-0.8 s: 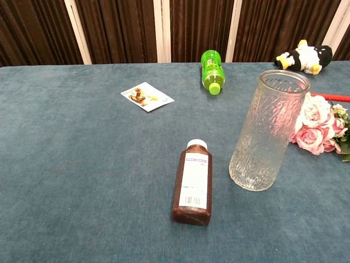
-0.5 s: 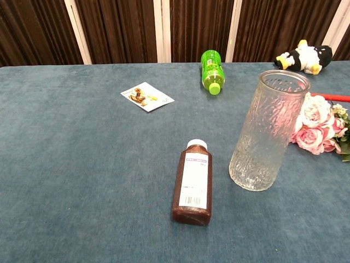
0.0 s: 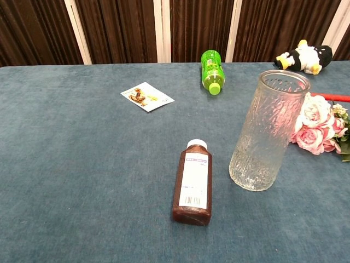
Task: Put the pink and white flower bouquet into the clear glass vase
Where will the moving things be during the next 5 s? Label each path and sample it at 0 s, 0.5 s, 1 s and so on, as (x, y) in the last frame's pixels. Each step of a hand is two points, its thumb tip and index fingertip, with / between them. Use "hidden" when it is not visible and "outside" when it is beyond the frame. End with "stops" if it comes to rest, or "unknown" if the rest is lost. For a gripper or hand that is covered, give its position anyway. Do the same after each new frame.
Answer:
pink and white flower bouquet: (326, 125) (326, 125) (326, 125) (326, 125) (325, 126) (324, 125) (322, 105) (310, 49) (290, 10) (273, 3) (271, 4)
right robot hand: outside outside outside (344, 139)/(316, 94) (317, 145)/(301, 96) (304, 141)/(294, 100) (302, 113)/(290, 78) (307, 83)/(287, 54) outside outside outside

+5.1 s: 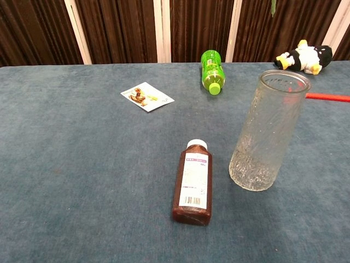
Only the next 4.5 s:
pink and white flower bouquet: (273, 4) (284, 14) (293, 19) (296, 25) (281, 29) (299, 33) (309, 40) (307, 47) (310, 49) (310, 49)

